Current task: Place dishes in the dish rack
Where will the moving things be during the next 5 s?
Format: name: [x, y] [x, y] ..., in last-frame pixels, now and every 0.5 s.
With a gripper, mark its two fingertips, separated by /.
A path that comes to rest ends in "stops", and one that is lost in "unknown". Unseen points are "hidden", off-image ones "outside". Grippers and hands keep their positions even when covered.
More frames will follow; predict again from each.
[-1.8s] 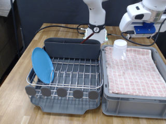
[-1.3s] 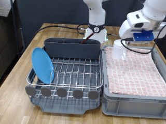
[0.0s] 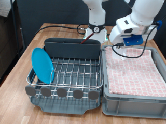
white mug: [120, 50] [120, 50] [120, 50] [120, 50] [120, 50] [120, 50] [120, 50] [120, 50] [121, 47] [122, 43] [122, 39]
gripper: [119, 47]/[134, 45] [120, 49]/[134, 47] [119, 51]/[134, 49] [119, 53]/[133, 51] [119, 55]/[134, 52] [119, 55]/[133, 53] [117, 56]/[131, 54] [118, 56]/[129, 55] [123, 56]/[125, 55] [126, 51]/[127, 51] [126, 43]/[127, 43]

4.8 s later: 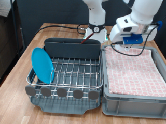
white mug: [123, 41] [121, 37] [113, 43] [94, 45] [89, 49] [100, 55] [109, 61] [115, 62] [110, 65] [106, 68] [101, 72]
gripper: [126, 46]/[128, 46] [124, 42]/[125, 42] [115, 48]/[117, 48] [96, 49]/[97, 50] [90, 53]/[92, 53] [103, 59]/[105, 59] [113, 65]/[115, 66] [118, 65]/[120, 65] [108, 64]/[110, 65] [105, 68]/[107, 69] [103, 75]/[105, 76]

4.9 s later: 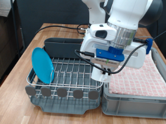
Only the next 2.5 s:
white mug: [102, 70] [98, 77] [97, 83] [96, 88] [94, 95] [93, 101]
gripper: [104, 74]/[106, 74] [100, 81]/[102, 81] [99, 86]/[101, 86] [97, 92]/[99, 92] [95, 96]/[97, 96] [90, 91]/[109, 91]

